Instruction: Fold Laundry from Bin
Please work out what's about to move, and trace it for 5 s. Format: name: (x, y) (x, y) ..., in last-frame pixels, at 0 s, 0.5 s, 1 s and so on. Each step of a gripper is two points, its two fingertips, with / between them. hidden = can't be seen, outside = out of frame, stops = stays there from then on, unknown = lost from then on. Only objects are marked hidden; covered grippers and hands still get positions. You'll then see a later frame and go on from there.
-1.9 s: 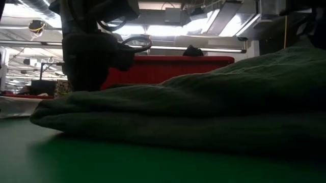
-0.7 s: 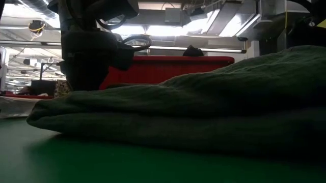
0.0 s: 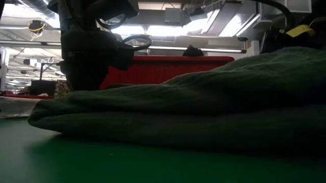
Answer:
folded dark green garment: (204, 106) (198, 104) (187, 88) (193, 72) (208, 57) (223, 46) (227, 54) (227, 66) (229, 71) (231, 76) (232, 82)
left gripper: (87, 107)/(87, 116) (79, 105)/(79, 114) (87, 83)/(87, 91) (104, 64)/(103, 72) (127, 47)/(125, 54) (153, 36)/(150, 42) (168, 50)/(165, 55) (170, 72)/(166, 76) (163, 77)/(157, 79) (156, 82)/(147, 81) (147, 83)/(134, 80)
right gripper: (270, 84)/(275, 99) (267, 84)/(270, 93) (266, 46)/(268, 55) (259, 25)/(262, 33) (250, 15)/(252, 23) (242, 9)/(244, 15) (239, 23)/(243, 28) (238, 37)/(243, 42) (239, 42)/(245, 46) (239, 48)/(247, 51) (242, 44)/(248, 46)

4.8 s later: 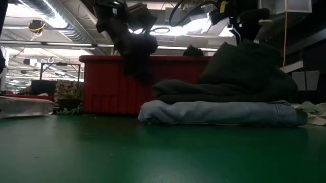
folded dark green garment: (232, 79) (232, 86) (232, 87) (230, 90) stops
left gripper: (152, 84)/(142, 82) (140, 81)/(124, 76) (156, 66)/(146, 64) (167, 93)/(162, 93) (169, 99)/(165, 98) (174, 80)/(169, 79) (174, 79)/(168, 78) (167, 90)/(161, 90) (171, 75)/(165, 75) (174, 68)/(168, 68) (173, 83)/(168, 83)
right gripper: (239, 51)/(248, 53) (245, 35)/(249, 34) (233, 48)/(237, 48) (252, 80)/(258, 81) (262, 90)/(269, 91) (245, 78)/(249, 79) (240, 78)/(245, 78) (251, 90)/(257, 91) (242, 70)/(246, 71) (238, 60)/(242, 61) (251, 77)/(256, 77)

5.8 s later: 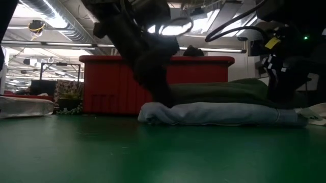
dark blue jeans: (181, 74) (181, 74) (181, 74) (181, 74) (181, 74) (181, 74) (181, 74) (181, 73) (181, 69) (178, 55) (176, 44)
left gripper: (172, 107)/(168, 107) (163, 40)/(158, 41) outside outside (85, 19)/(81, 22) (87, 17)/(84, 21) (88, 16)/(85, 20) (88, 16)/(85, 20) (89, 15)/(85, 19) (90, 12)/(87, 15) (92, 8)/(89, 12)
right gripper: (271, 103)/(278, 104) (255, 65)/(260, 65) outside outside (213, 43)/(216, 43) (212, 59)/(216, 59) (211, 72)/(218, 72) (213, 70)/(216, 70) (211, 62)/(214, 62) outside outside

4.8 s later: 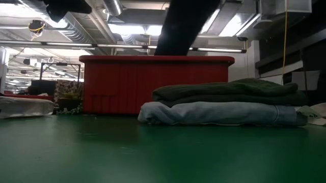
dark blue jeans: (177, 46) (174, 41) (169, 40) (165, 39) (160, 39) (157, 39) (154, 39) (147, 41) (138, 43) (130, 45) (129, 45)
right gripper: outside outside outside outside outside outside outside outside outside (191, 31)/(194, 31) (189, 58)/(196, 58)

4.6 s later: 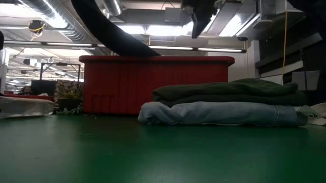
dark blue jeans: (129, 45) (129, 45) (128, 45) (127, 46) (128, 46) (127, 40) (119, 35) (112, 34) (107, 32) (89, 41) (67, 63)
right gripper: (192, 38)/(196, 38) (188, 63)/(196, 63) (188, 67)/(196, 67) (190, 65)/(195, 65) (192, 47)/(196, 47) outside outside outside outside outside outside

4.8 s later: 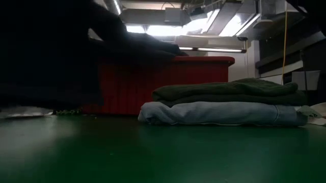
dark blue jeans: (66, 58) (69, 69) (72, 80) (73, 89) (71, 89) (70, 89) (70, 89) (70, 89) (70, 89) (89, 82) (102, 78)
left gripper: outside outside outside (39, 25)/(35, 28) (33, 33)/(29, 36) (32, 35)/(28, 38) (32, 35)/(28, 38) (32, 35)/(28, 38) (32, 35)/(28, 38) (35, 36)/(31, 39) (37, 37)/(34, 42)
right gripper: outside outside outside outside (194, 45)/(198, 45) (193, 53)/(196, 53) (189, 63)/(193, 63) (185, 66)/(189, 66) (188, 62)/(192, 62) (202, 24)/(206, 24) outside

